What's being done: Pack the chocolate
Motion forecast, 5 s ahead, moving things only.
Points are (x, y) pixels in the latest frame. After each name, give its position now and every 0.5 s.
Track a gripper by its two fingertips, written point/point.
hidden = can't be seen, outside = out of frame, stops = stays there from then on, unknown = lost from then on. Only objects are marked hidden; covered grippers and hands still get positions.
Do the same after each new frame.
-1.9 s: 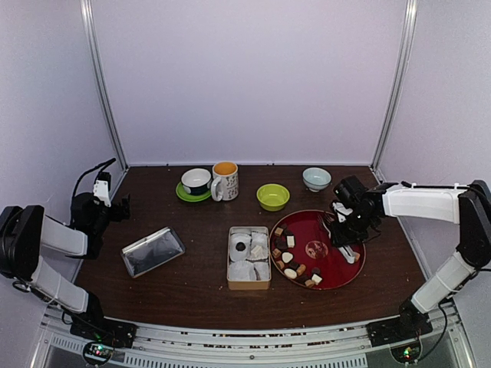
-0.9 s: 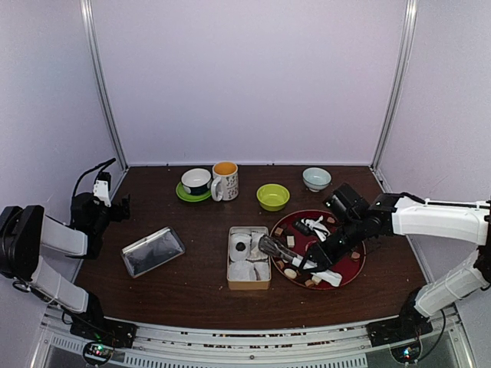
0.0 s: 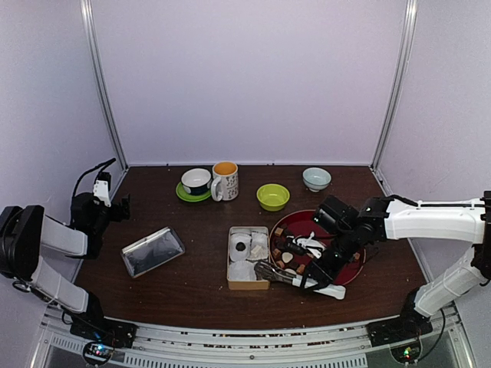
metal tongs with white handles: (299, 281) (298, 279) (314, 269) (328, 261) (325, 262) (321, 263) (324, 267) (323, 263) (309, 262) (288, 273) (275, 276)
dark square chocolate: (293, 265) (293, 265) (293, 265) (293, 265) (293, 265) (293, 265) (295, 264) (293, 255) (273, 252) (247, 264) (237, 270)
robot's right gripper: (301, 291)/(306, 286) (301, 291)/(307, 285) (305, 275)/(312, 269) (326, 271)/(334, 266) (325, 274)/(334, 267) (320, 272)/(330, 265) (322, 277)/(332, 269) (321, 274)/(329, 268) (313, 269)/(320, 264) (288, 282)/(294, 276) (276, 288)/(282, 282)

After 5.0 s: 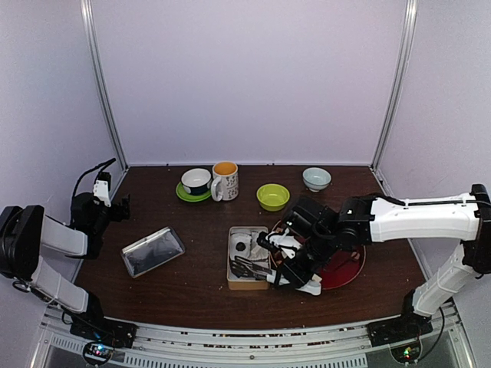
metal tongs with white handles: (275, 276) (274, 275) (273, 274) (275, 262) (294, 247) (317, 240) (335, 241) (335, 251) stops
tin lid with bear print: (153, 251) (153, 251) (153, 251) (153, 251) (153, 251) (153, 251) (153, 251) (153, 251) (153, 251) (152, 245) (158, 229)
robot's left gripper: (103, 192)/(129, 195) (103, 192)/(129, 195) (103, 192)/(129, 195) (103, 192)/(129, 195) (95, 182)/(121, 182) (96, 219)/(119, 208) (117, 251)/(134, 240) (119, 267)/(131, 257) (121, 264)/(128, 259) (125, 260)/(125, 260) (128, 236)/(129, 236)
robot's right gripper: (276, 287)/(282, 281) (274, 287)/(281, 280) (273, 286)/(281, 276) (276, 272)/(284, 264) (293, 256)/(302, 249) (314, 250)/(323, 245) (336, 250)/(347, 247) (329, 258)/(345, 255) (326, 253)/(347, 249) (326, 246)/(348, 243) (315, 232)/(334, 228)

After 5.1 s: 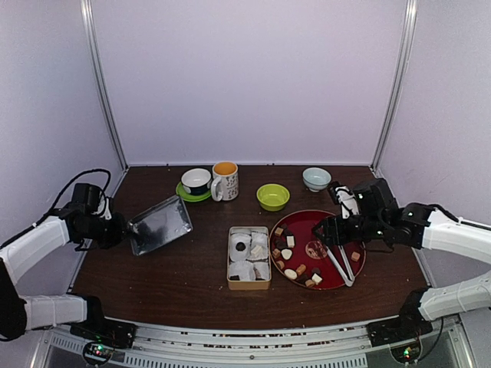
tin lid with bear print: (160, 225) (172, 205) (185, 198) (198, 202) (205, 204) (208, 204) (214, 202) (236, 195) (258, 190) (272, 182) (266, 190)
robot's left gripper: (131, 234)/(132, 234) (148, 210)/(148, 210) (159, 195)/(159, 195) (172, 196)/(172, 196) (180, 196)/(180, 196) (181, 195)/(181, 195) (181, 193)/(185, 193) (172, 191)/(181, 191) (156, 177)/(174, 174) (158, 179)/(178, 171) (178, 183)/(189, 163)
robot's right gripper: (312, 231)/(331, 226) (297, 213)/(313, 206) (283, 212)/(302, 202) (249, 214)/(260, 207) (231, 215)/(239, 210) (229, 215)/(233, 213) (236, 215)/(239, 213) (256, 204)/(259, 202) (279, 200)/(282, 196) (294, 192)/(297, 188) (284, 201)/(287, 196)

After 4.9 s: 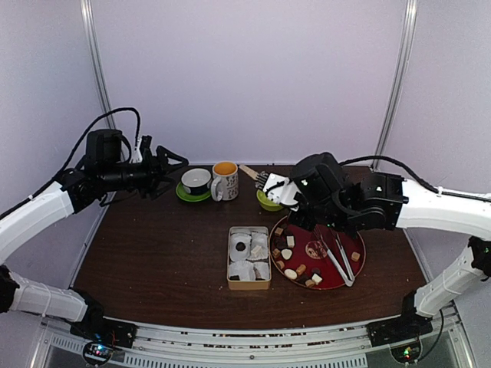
tin lid with bear print: (267, 186) (256, 211) (255, 234) (252, 245) (249, 251) stops
robot's left gripper: (176, 182)/(188, 162) (186, 208)/(200, 190) (188, 225)/(204, 210) (197, 235)/(214, 224) (202, 244)/(219, 234) (203, 247)/(220, 238) (211, 243)/(225, 237) (222, 217)/(236, 216) (240, 214)/(249, 216) (244, 224)/(249, 225) (243, 228)/(248, 229)
robot's right gripper: (287, 198)/(289, 193) (272, 225)/(274, 220) (266, 252)/(267, 247) (259, 268)/(261, 264) (255, 284)/(258, 270) (248, 299)/(255, 269) (251, 269)/(266, 248) (262, 292)/(279, 269) (262, 295)/(282, 275) (261, 292)/(280, 274) (261, 285)/(281, 267)

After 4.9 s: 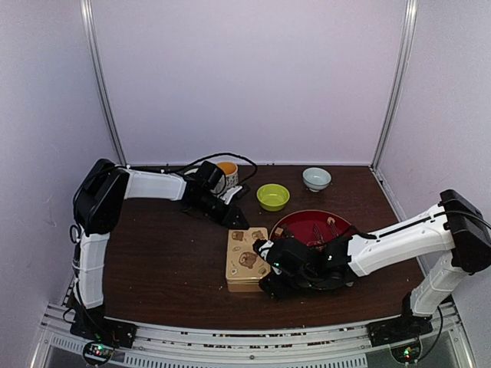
robot's left gripper: (244, 228)/(248, 229) (228, 230)/(233, 232) (220, 234)/(225, 235) (217, 236)/(224, 236) (224, 236)/(232, 236) (225, 237)/(232, 238) (225, 237)/(232, 238) (229, 236)/(236, 238) stops
robot's right gripper: (261, 285)/(281, 268) (268, 277)/(287, 261) (274, 266)/(293, 255) (261, 259)/(283, 265) (258, 263)/(273, 276) (259, 270)/(268, 280) (260, 271)/(268, 280) (274, 251)/(284, 260) (272, 262)/(280, 269) (271, 267)/(275, 270) (270, 269)/(279, 275)

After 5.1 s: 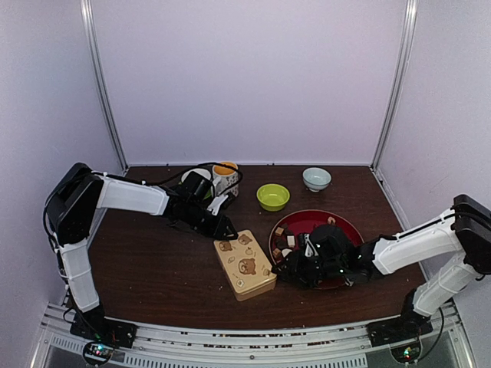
tin lid with bear print: (245, 261) (244, 262) (242, 263) (241, 265) (241, 265) stops
tan tin box with paper cups: (245, 266) (244, 267) (242, 268) (241, 269) (241, 270) stops
robot's left gripper: (230, 237)/(237, 238) (230, 237)/(237, 238) (231, 236)/(237, 237) (225, 238)/(235, 240) (219, 216)/(228, 219) (207, 241)/(207, 241) (206, 260)/(206, 260) (217, 254)/(217, 254) (217, 233)/(217, 233) (223, 236)/(223, 236) (223, 242)/(224, 242)
robot's right gripper: (272, 271)/(281, 278) (267, 275)/(276, 280) (265, 276)/(268, 278) (266, 277)/(274, 281) (272, 272)/(279, 272) (272, 265)/(272, 265) (261, 277)/(261, 277) (266, 263)/(267, 263) (264, 243)/(264, 244) (252, 245)/(252, 246) (253, 247)/(253, 247)

